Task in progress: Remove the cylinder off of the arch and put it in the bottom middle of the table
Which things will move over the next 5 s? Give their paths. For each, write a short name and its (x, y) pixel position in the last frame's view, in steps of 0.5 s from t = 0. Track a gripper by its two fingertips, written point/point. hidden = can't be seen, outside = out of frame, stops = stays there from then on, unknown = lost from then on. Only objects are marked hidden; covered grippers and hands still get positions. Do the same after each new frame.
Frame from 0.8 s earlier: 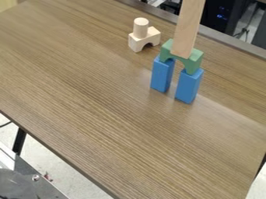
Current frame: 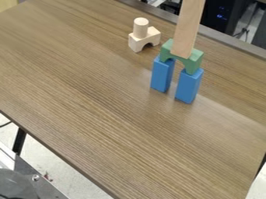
wooden cylinder: (141, 28) (141, 28) (141, 28) (141, 28) (141, 28) (140, 28) (140, 29) (124, 25) (110, 21) (98, 38) (84, 69)
black robot gripper: outside outside (124, 18)/(124, 5) (127, 24)/(130, 9) (130, 28)/(134, 13) (135, 28)/(139, 16) (138, 27)/(141, 20) (120, 22)/(125, 15) (104, 18)/(109, 11) (92, 34)/(98, 27) (77, 66)/(85, 58)

